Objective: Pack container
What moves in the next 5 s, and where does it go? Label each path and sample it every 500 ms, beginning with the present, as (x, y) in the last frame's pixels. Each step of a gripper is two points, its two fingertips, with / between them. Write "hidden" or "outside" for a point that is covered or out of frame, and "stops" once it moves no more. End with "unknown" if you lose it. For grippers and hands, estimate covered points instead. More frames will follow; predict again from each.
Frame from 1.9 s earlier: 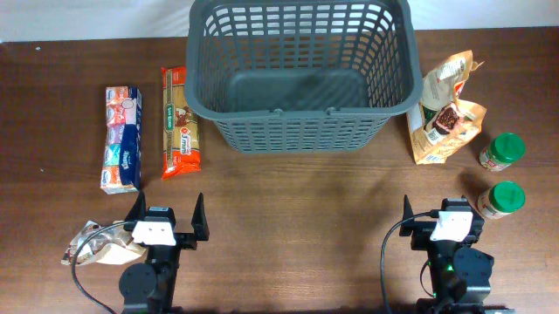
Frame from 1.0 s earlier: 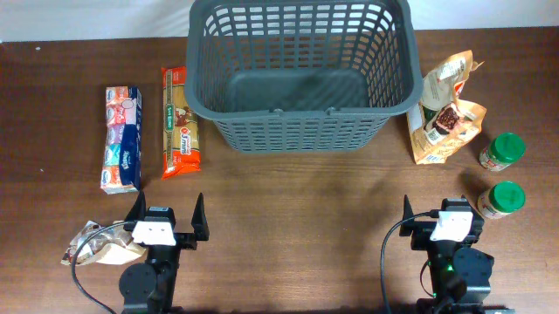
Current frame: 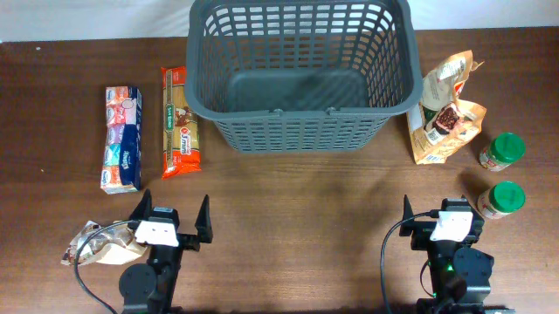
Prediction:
robot's left gripper: (159, 191)/(205, 196) (182, 188)/(225, 205) (185, 191)/(227, 207) (172, 185)/(217, 198) (164, 178)/(215, 199) (161, 113)/(210, 136) (167, 129)/(212, 147) (134, 145)/(184, 155) stops
robot's right gripper: (410, 198)/(458, 198) (406, 197)/(453, 198) (440, 191)/(499, 193) (456, 162)/(522, 164) (477, 135)/(549, 140) outside outside outside (540, 141)/outside (544, 153)/outside (514, 180)/(556, 214)

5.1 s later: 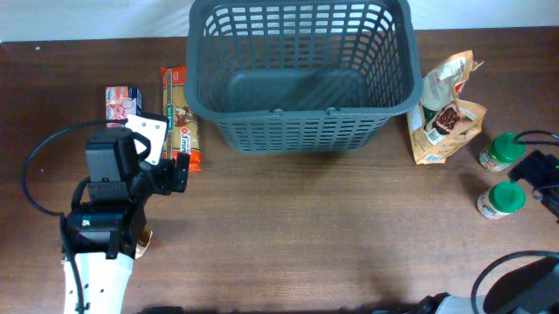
robot's right gripper: (517, 183)/(557, 218) (516, 185)/(554, 222) (493, 191)/(533, 221) (496, 187)/(538, 215) (488, 186)/(527, 212) (489, 184)/(529, 210) (487, 185)/(526, 210) (479, 191)/(517, 216) stops

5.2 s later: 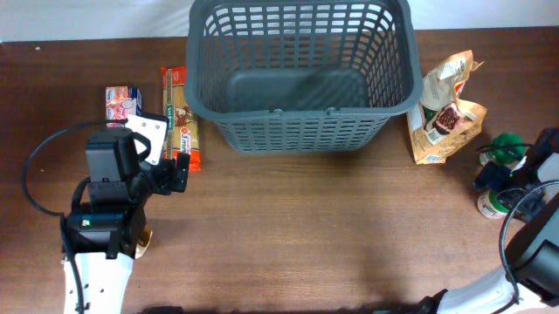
green-lidded jar with white label: (501, 200) (498, 199) hidden hidden hidden hidden (341, 99) (343, 110) stops
robot's right gripper: (477, 190)/(513, 215) (482, 195)/(505, 211) (524, 162)/(551, 179) (485, 58)/(512, 68) (319, 28)/(348, 22) (312, 69)/(337, 65) (325, 92)/(350, 91) (329, 114)/(353, 114) (324, 119)/(361, 119) (347, 18)/(397, 17) outside

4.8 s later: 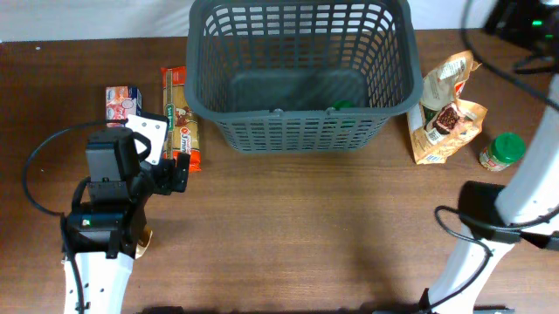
robot's right gripper: (501, 12)/outside outside (541, 117)/outside (500, 128)/(533, 159) (490, 135)/(522, 166) (487, 136)/(517, 165) (488, 144)/(517, 174) (487, 142)/(516, 171) (484, 145)/(513, 174) (488, 153)/(506, 170) outside

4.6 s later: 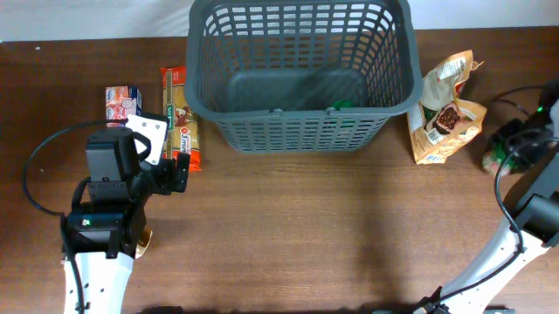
green-lidded jar with colourful label: (504, 156) hidden hidden hidden (340, 91) (343, 87) (343, 84) (344, 85) stops
robot's right gripper: (492, 153)/(510, 171) outside (332, 14)/(365, 10) (315, 62)/(341, 57) (333, 89)/(357, 88) (330, 81)/(354, 80) (331, 76)/(355, 75) (334, 82)/(358, 82) (330, 85)/(362, 84) (332, 37)/(376, 37) (521, 21)/outside

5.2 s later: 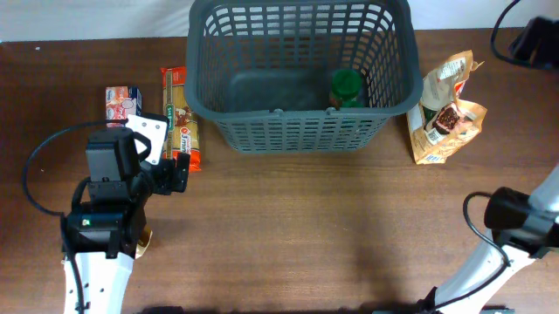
orange and cream food pouch: (445, 111) (445, 111) (445, 111) (443, 113) (438, 116) (432, 113) (473, 76) (481, 47) (413, 31) (344, 28) (334, 45)
robot's right gripper: (510, 53)/outside (468, 81)/(512, 83) (440, 95)/(479, 91) (425, 112)/(459, 111) (428, 118)/(443, 118) (428, 112)/(430, 113) (480, 83)/(482, 84) (504, 31)/(506, 32) (405, 1)/outside (336, 22)/(338, 21) (327, 67)/(329, 67)

